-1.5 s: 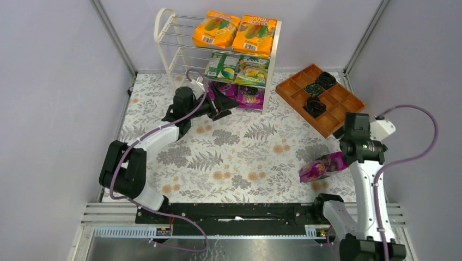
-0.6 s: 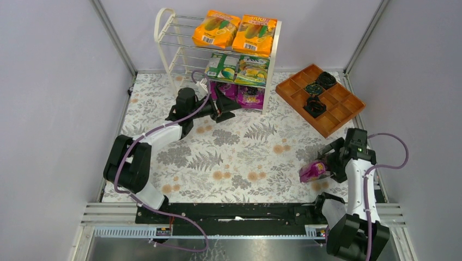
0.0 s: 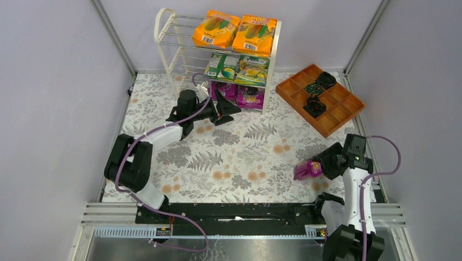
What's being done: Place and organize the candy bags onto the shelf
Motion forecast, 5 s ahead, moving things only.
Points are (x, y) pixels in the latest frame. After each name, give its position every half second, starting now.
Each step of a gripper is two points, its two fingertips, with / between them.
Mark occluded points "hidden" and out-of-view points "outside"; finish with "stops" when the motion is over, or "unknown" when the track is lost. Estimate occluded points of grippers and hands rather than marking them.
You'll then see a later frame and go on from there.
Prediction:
purple candy bag: (316, 168) (300, 152) (283, 136) (268, 121) (266, 124) (243, 125) (199, 111) (193, 101) (190, 90) (189, 100) (189, 99)
robot's left gripper: (234, 118)/(241, 110) (233, 115)/(241, 108) (257, 141)/(256, 130) (264, 132)/(261, 120) (267, 126)/(264, 117) (247, 128)/(245, 122) (186, 115)/(188, 110) (192, 103)/(192, 98) (189, 92)/(188, 85) (185, 115)/(183, 99) (185, 116)/(182, 102)
robot's right gripper: (313, 159)/(321, 170) (295, 144)/(299, 153) (270, 122)/(272, 127) (269, 115)/(270, 121) (267, 117)/(269, 122) (266, 121)/(274, 130) (273, 127)/(286, 134) (276, 132)/(290, 137) stops

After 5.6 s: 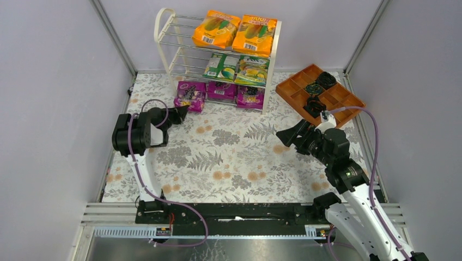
purple candy bag: (190, 96) (189, 90) (189, 85) (190, 86) (190, 92) (190, 99) stops
robot's left gripper: (188, 106)/(188, 106) (184, 91)/(184, 91) (180, 78)/(180, 78) (182, 73)/(182, 73) (189, 101)/(187, 98) (189, 117)/(186, 102) (186, 120)/(189, 104) (192, 113)/(206, 105) (190, 114)/(207, 110) (179, 121)/(191, 109) (176, 132)/(178, 115)
robot's right gripper: (277, 133)/(291, 139) (277, 133)/(291, 139) (276, 132)/(289, 139) (275, 132)/(289, 138) (274, 131)/(288, 138) (267, 137)/(283, 142) (267, 135)/(283, 139) (268, 134)/(284, 137) (268, 136)/(283, 139) (227, 135)/(240, 138) (196, 111)/(207, 116)

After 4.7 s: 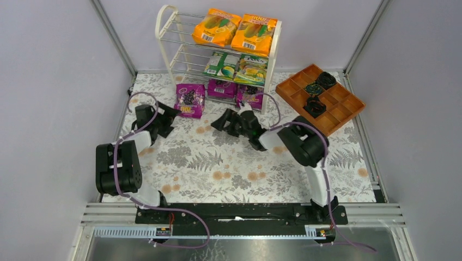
purple candy bag: (190, 100) (189, 100) (186, 100) (189, 98) (190, 99) (188, 97) (190, 91) (191, 76) (193, 78) stops
robot's left gripper: (174, 126)/(181, 111) (177, 130)/(178, 113) (181, 121)/(178, 106) (185, 112)/(182, 98) (189, 108)/(186, 99) (187, 103)/(184, 97) (190, 95)/(188, 90) (190, 80)/(189, 76) (195, 86)/(194, 80) (190, 96)/(187, 83) (197, 118)/(196, 102)
robot's right gripper: (212, 124)/(224, 128) (193, 107)/(202, 112) (191, 112)/(191, 112) (193, 107)/(193, 108) (194, 109)/(195, 110) (205, 121)/(212, 124) (220, 118)/(229, 120) (235, 124)/(244, 126) (240, 125)/(249, 126) (249, 124)/(265, 126) (255, 101)/(273, 102)

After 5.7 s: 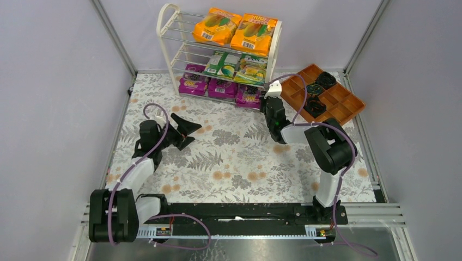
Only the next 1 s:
robot's left gripper: (194, 138)/(201, 126) (192, 144)/(200, 132) (195, 127)/(205, 119)
robot's right gripper: (263, 96)/(267, 96) (265, 103)/(269, 102) (271, 109)/(291, 107)

